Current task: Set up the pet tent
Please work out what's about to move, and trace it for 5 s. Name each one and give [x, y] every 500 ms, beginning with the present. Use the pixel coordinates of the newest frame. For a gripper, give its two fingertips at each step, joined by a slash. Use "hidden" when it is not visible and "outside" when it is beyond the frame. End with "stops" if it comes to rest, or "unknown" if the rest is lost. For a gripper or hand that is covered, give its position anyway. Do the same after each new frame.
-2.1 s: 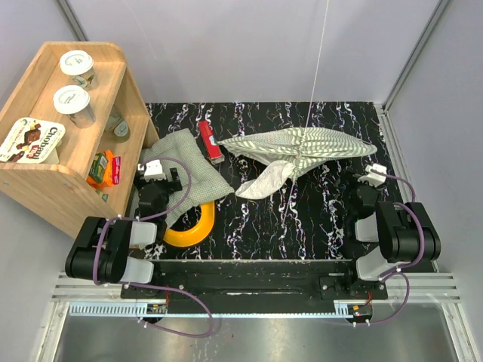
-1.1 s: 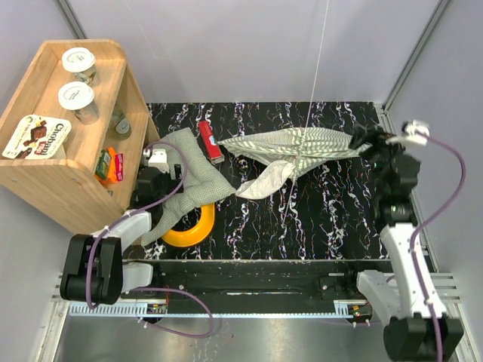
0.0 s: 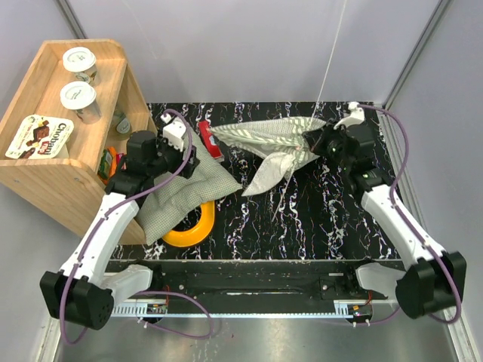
green striped pet tent: [276, 146] [255, 125] [253, 128] [250, 131] [260, 139] [295, 160] [321, 182] [321, 183] [319, 182] [310, 180] [301, 177]
thin white tent pole: [315, 108] [319, 104] [318, 105] [315, 106] [316, 107] [335, 110] [352, 113] [351, 113] [351, 117] [353, 127] [354, 138]
robot's left gripper: [183, 151]/[199, 161] [210, 150]/[224, 168] [246, 181]/[253, 203] [265, 201]/[268, 211] [267, 210]/[267, 210] [266, 206]/[266, 206] [266, 207]/[266, 207] [262, 205]/[262, 205] [262, 206]/[262, 206] [259, 202]/[259, 203] [223, 142]/[237, 156]
robot's right gripper: [304, 134]/[304, 134] [309, 116]/[309, 116] [307, 121]/[307, 121] [304, 120]/[304, 120] [294, 124]/[300, 129] [312, 137]/[331, 141] [302, 169]/[316, 154] [278, 193]/[278, 179] [272, 195]/[271, 183] [270, 192]/[270, 192] [267, 162]/[267, 162]

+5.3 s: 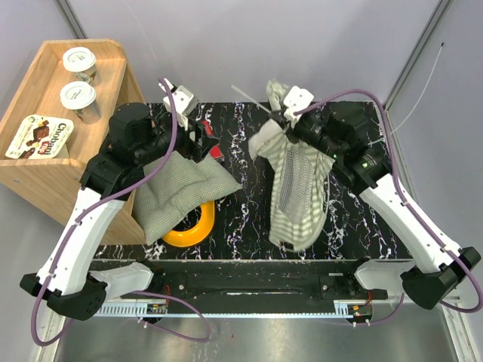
green striped pet tent: [295, 175] [283, 158] [278, 159] [277, 181] [276, 204] [265, 220] [259, 229] [263, 211] [263, 202] [261, 200] [256, 197]
thin white tent pole: [355, 145] [336, 170] [330, 179] [327, 185] [325, 192] [322, 206] [320, 214] [315, 177] [310, 159] stops
robot's left gripper: [202, 125]/[219, 139] [229, 148]/[240, 167] [243, 147]/[250, 166] [252, 156]/[252, 159] [243, 166]/[243, 166] [229, 166]/[229, 166] [229, 176]/[229, 176] [229, 175]/[229, 175] [228, 174]/[228, 174] [223, 171]/[223, 171] [220, 168]/[220, 168]
robot's right gripper: [270, 112]/[270, 112] [270, 113]/[270, 113] [264, 133]/[264, 133] [260, 143]/[260, 143] [267, 149]/[267, 149] [266, 164]/[266, 164] [256, 178]/[256, 178] [246, 179]/[251, 159] [241, 155]/[248, 136] [287, 158]/[297, 142] [302, 166]/[312, 149]

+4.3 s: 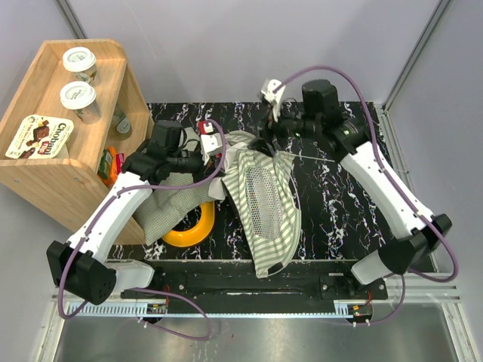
green striped pet tent: [263, 201] [258, 198] [254, 195] [247, 190] [241, 186] [230, 166] [227, 159] [234, 170] [240, 182] stops
thin white tent pole: [309, 158] [309, 158] [307, 158] [300, 157] [298, 156] [297, 157] [299, 160] [302, 163] [305, 165] stops
robot's left gripper: [225, 173]/[225, 173] [221, 169]/[221, 169] [217, 167]/[217, 167] [204, 153]/[204, 153] [198, 143]/[198, 143] [201, 132]/[201, 132] [200, 125]/[200, 125] [205, 132]/[205, 132] [207, 133]/[207, 133] [206, 137]/[206, 137] [206, 137]/[206, 137]
robot's right gripper: [249, 145]/[257, 127] [303, 171]/[314, 154] [300, 157]/[301, 155] [302, 160]/[302, 160] [302, 160]/[302, 160] [285, 157]/[285, 157] [283, 152]/[283, 152] [288, 175]/[292, 165] [287, 167]/[298, 133] [225, 89]/[236, 75] [206, 100]/[212, 91]

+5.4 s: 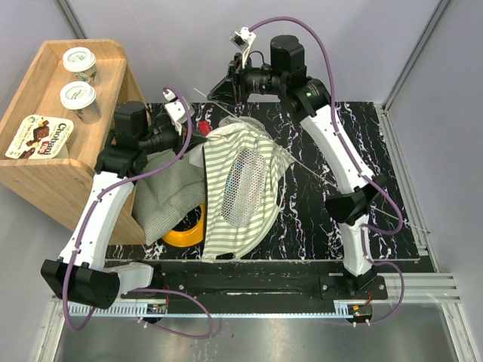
green striped pet tent: [241, 186] [238, 191] [228, 211] [228, 223] [228, 224] [228, 224] [227, 224] [230, 224] [238, 225] stops
thin white tent pole: [306, 167] [305, 178] [303, 215] [304, 238] [305, 241] [303, 243] [302, 245] [306, 242] [313, 236] stops
robot's left gripper: [207, 137]/[207, 137] [207, 138]/[207, 138] [208, 146]/[208, 146] [208, 151]/[208, 151] stops
robot's right gripper: [207, 98]/[209, 94] [204, 101]/[204, 101] [225, 132]/[225, 132] [225, 159]/[225, 159] [230, 159]/[230, 159] [231, 160]/[231, 160] [232, 160]/[232, 160] [229, 167]/[229, 167] [230, 176]/[230, 176] [233, 172]/[233, 172] [232, 171]/[232, 171]

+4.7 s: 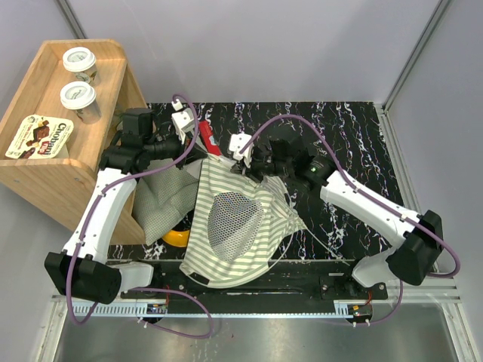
robot's left gripper: [206, 153]/[206, 153] [207, 153]/[207, 153] [206, 153]/[206, 153] [206, 153]/[206, 153] [207, 156]/[207, 156] [209, 158]/[209, 158] [207, 159]/[209, 166] [212, 161]/[213, 168] [215, 168]/[215, 168] stops
robot's right gripper: [233, 171]/[233, 171] [232, 170]/[232, 170] [232, 169]/[232, 169] [232, 167]/[232, 167] [227, 167]/[227, 167] [224, 171]/[224, 171] [225, 170]/[225, 170] [224, 172]/[224, 172] stops

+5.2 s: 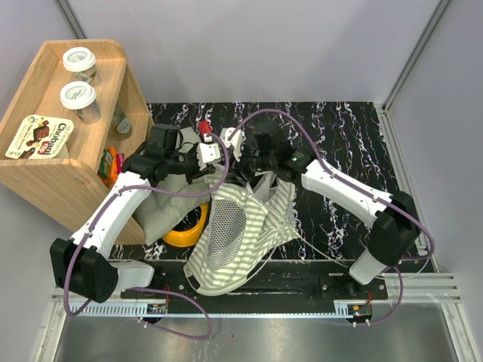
green striped pet tent: [239, 230] [238, 230] [236, 230] [236, 231] [236, 231] [237, 229] [238, 225] [239, 220] [243, 213] [241, 235] [237, 241]
thin white tent pole: [312, 246] [311, 246] [311, 248] [310, 249] [310, 250] [309, 252] [309, 252] [309, 252] [305, 256] [291, 290] [291, 290]
robot's left gripper: [216, 171]/[216, 171] [216, 170]/[216, 170] [215, 170]/[215, 170] [216, 170]/[216, 170] [221, 168]/[221, 168] [223, 163]/[223, 163] [229, 157]/[229, 157] [227, 157]/[227, 157] [233, 158]/[233, 158] [238, 186]/[238, 186] [238, 185]/[238, 185]
robot's right gripper: [224, 180]/[227, 169] [251, 190]/[260, 173] [271, 222]/[279, 212] [273, 224]/[273, 224] [274, 223]/[274, 223] [276, 224]/[276, 224] [278, 222]/[278, 222] [279, 221]/[279, 221] [266, 205]/[270, 198] [256, 171]/[262, 163] [238, 201]/[245, 195]

